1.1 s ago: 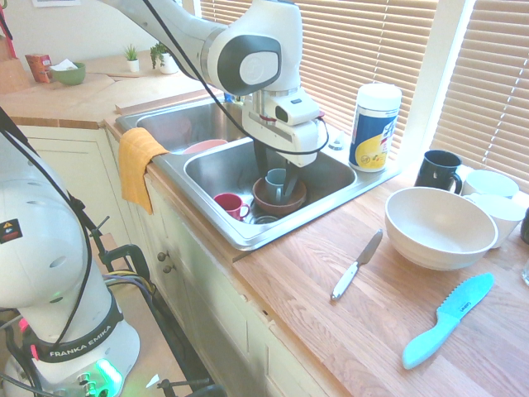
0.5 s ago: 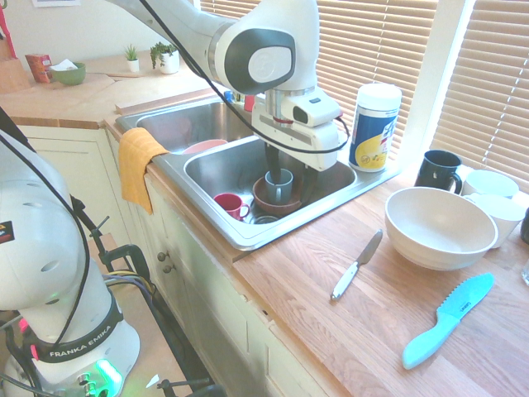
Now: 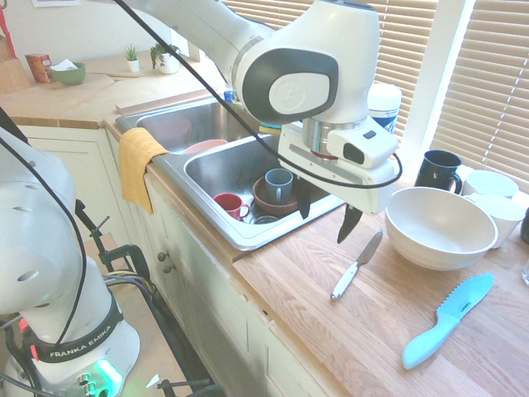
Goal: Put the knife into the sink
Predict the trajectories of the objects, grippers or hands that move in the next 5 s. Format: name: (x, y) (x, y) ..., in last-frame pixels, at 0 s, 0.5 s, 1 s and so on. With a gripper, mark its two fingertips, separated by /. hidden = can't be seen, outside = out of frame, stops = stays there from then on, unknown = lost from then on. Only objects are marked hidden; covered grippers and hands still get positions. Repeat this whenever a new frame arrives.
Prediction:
table knife with white handle: (357, 264) (357, 264) (357, 264) (355, 263) (351, 262) (348, 262) (336, 232) (319, 197) (292, 165) (291, 175) (290, 191)
gripper: (343, 240)/(310, 218) (357, 283)/(323, 255) (359, 292)/(324, 263) (356, 290)/(322, 264) (350, 279)/(328, 263) (342, 271)/(337, 268) (333, 248)/(331, 246) (310, 202)/(308, 201) (286, 173)/(284, 172) (280, 179)/(279, 178) (281, 201)/(280, 200)

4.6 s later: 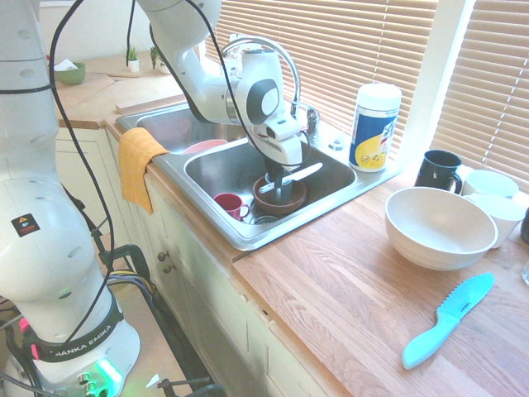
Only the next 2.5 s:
table knife with white handle: (291, 177) (290, 195) (289, 213) hidden hidden hidden
gripper: (282, 183)/(280, 182) (281, 204)/(279, 203) (283, 220)/(282, 219) (284, 222)/(283, 221) (284, 223)/(283, 221) (288, 224)/(282, 217)

